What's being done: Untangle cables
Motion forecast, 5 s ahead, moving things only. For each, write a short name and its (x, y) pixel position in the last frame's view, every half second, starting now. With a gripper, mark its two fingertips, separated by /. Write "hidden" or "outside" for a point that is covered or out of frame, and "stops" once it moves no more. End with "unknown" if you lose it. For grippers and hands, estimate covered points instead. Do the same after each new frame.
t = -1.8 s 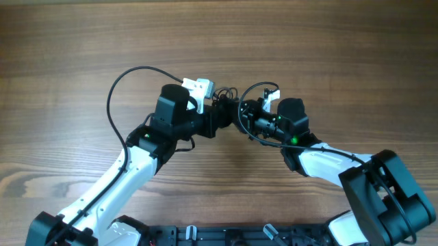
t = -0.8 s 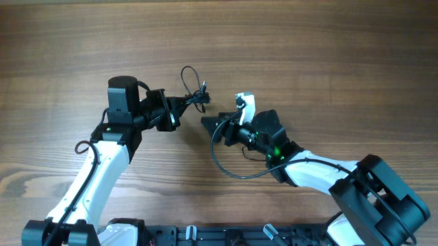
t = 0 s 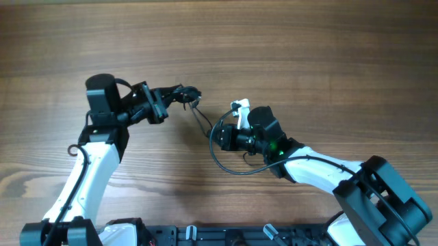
tangled black cable bundle: (192, 100) (185, 89) (211, 93) (193, 81) (216, 114) (221, 102) (210, 102) (204, 109) (210, 116) (211, 117) (210, 111)
robot's left gripper: (180, 88)/(180, 87) (184, 89)/(183, 88) (205, 92)/(205, 91) (183, 75)/(183, 75) (216, 121)/(217, 121) (204, 116)/(221, 113) (198, 105)/(198, 104) (195, 103)/(196, 103) (214, 119)/(215, 119) (212, 119)/(213, 119) (211, 117)/(212, 117)
robot's right gripper: (209, 134)/(210, 134) (198, 118)/(207, 114) (204, 113)/(214, 109) (197, 144)/(213, 146) (230, 121)/(230, 121) (231, 107)/(231, 107) (208, 111)/(209, 114) (216, 104)/(221, 120) (221, 105)/(221, 106) (216, 113)/(222, 116) (215, 125)/(216, 124)

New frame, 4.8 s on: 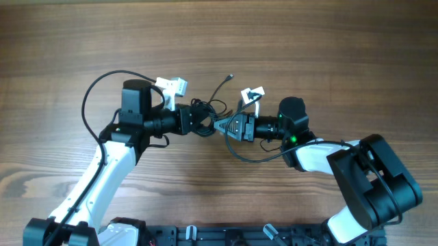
tangled black cable bundle: (207, 115) (214, 105) (221, 96) (217, 95) (209, 95) (213, 99) (215, 102) (215, 100) (211, 97) (211, 96) (215, 99)
robot's left gripper: (206, 114)/(207, 114) (206, 109)/(216, 111) (187, 113)/(201, 104) (206, 103)/(206, 103) (201, 97)/(201, 96) (204, 106)/(205, 106) (208, 110)/(208, 109) (212, 108)/(212, 108) (200, 101)/(201, 100) (200, 103)/(200, 103) (205, 105)/(205, 104)
robot's right gripper: (215, 125)/(218, 123) (217, 119)/(218, 119) (230, 102)/(230, 102) (215, 108)/(215, 113) (223, 94)/(219, 111) (232, 87)/(232, 88) (217, 104)/(217, 104) (214, 106)/(221, 107) (224, 106)/(240, 113) (205, 113)/(221, 111) (199, 112)/(210, 107)

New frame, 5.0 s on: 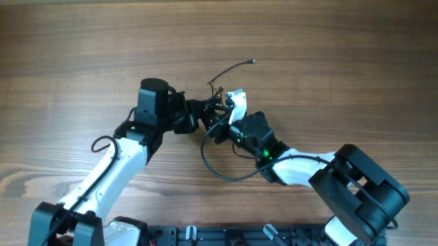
tangled black cable bundle: (215, 99) (193, 97) (185, 96) (208, 100) (192, 104) (202, 98) (197, 97) (191, 96) (217, 118) (222, 119) (220, 120)
robot's left gripper: (205, 105)/(205, 104) (193, 97)/(193, 96) (168, 91)/(168, 90) (200, 101)/(199, 100) (183, 88)/(183, 87) (182, 87)/(182, 86) (200, 92)/(200, 91) (176, 80)/(176, 80) (214, 120)/(214, 120) stops
robot's right gripper: (199, 112)/(210, 107) (200, 136)/(201, 135) (238, 115)/(255, 117) (199, 114)/(219, 110) (210, 147)/(210, 147) (196, 121)/(213, 113) (211, 136)/(211, 136) (202, 144)/(221, 149) (230, 122)/(231, 122) (240, 122)/(238, 121) (220, 117)/(222, 117)

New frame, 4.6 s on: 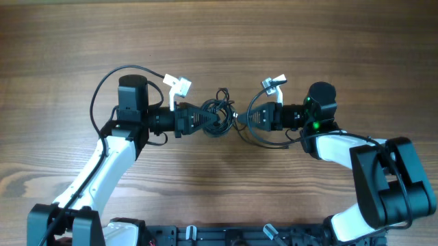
tangled black cable bundle: (222, 118) (220, 120) (221, 102) (216, 102) (215, 101) (214, 101) (220, 92) (212, 94) (213, 98) (220, 107) (227, 113)
robot's left gripper: (215, 118)/(216, 118) (215, 120)/(215, 120) (202, 106)/(211, 106) (206, 108)/(214, 101) (208, 100)/(208, 100) (207, 102)/(208, 101) (200, 115)/(211, 100) (201, 103)/(202, 102) (198, 101)/(198, 100) (206, 107)/(206, 107) (216, 114)/(216, 114)
robot's right gripper: (239, 118)/(238, 119) (220, 114)/(222, 114) (226, 98)/(226, 98) (219, 101)/(219, 102) (217, 99)/(221, 118) (216, 107)/(216, 108) (224, 95)/(224, 95) (215, 97)/(215, 97) (215, 105)/(226, 115) (212, 107)/(215, 114) (217, 104)/(219, 110)

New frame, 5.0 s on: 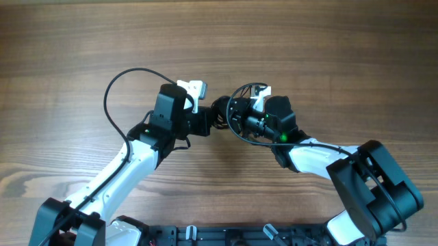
robot's left gripper: (216, 114)/(216, 114) (210, 109)/(210, 109) (223, 113)/(223, 113) (201, 110)/(202, 110) (217, 115)/(217, 115) (218, 115)/(218, 115) (218, 115)/(218, 115) (219, 115)/(219, 115) (223, 116)/(223, 116) (214, 121)/(215, 121) (215, 116)/(215, 116)
robot's right gripper: (217, 104)/(219, 110) (222, 99)/(224, 109) (225, 105)/(225, 106) (253, 88)/(253, 92) (226, 110)/(228, 113) (223, 105)/(225, 109) (223, 104)/(224, 108) (222, 104)/(224, 110) (223, 105)/(223, 105) (249, 86)/(249, 87) (238, 100)/(239, 103)

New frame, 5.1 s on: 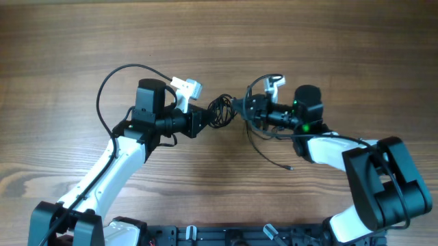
tangled black cable bundle: (231, 114) (229, 114) (228, 115) (224, 116) (225, 117) (226, 118) (227, 117) (229, 118) (232, 121) (232, 124) (227, 123)
robot's left gripper: (215, 115)/(215, 115) (214, 115)/(214, 115) (214, 116)/(214, 116) (212, 118)/(212, 118) (217, 124)/(217, 124) (212, 130)/(212, 130) (211, 130)/(211, 131) (214, 122)/(214, 122) (219, 127)/(219, 127) (218, 129)/(219, 129) (225, 124)/(226, 124)
robot's right gripper: (231, 105)/(232, 108) (223, 108)/(225, 112) (224, 107)/(226, 111) (214, 107)/(215, 109) (214, 101)/(217, 110) (213, 104)/(219, 111) (220, 109)/(222, 111) (230, 99)/(233, 103) (232, 98)/(234, 102) (224, 106)/(224, 106) (219, 109)/(219, 109)

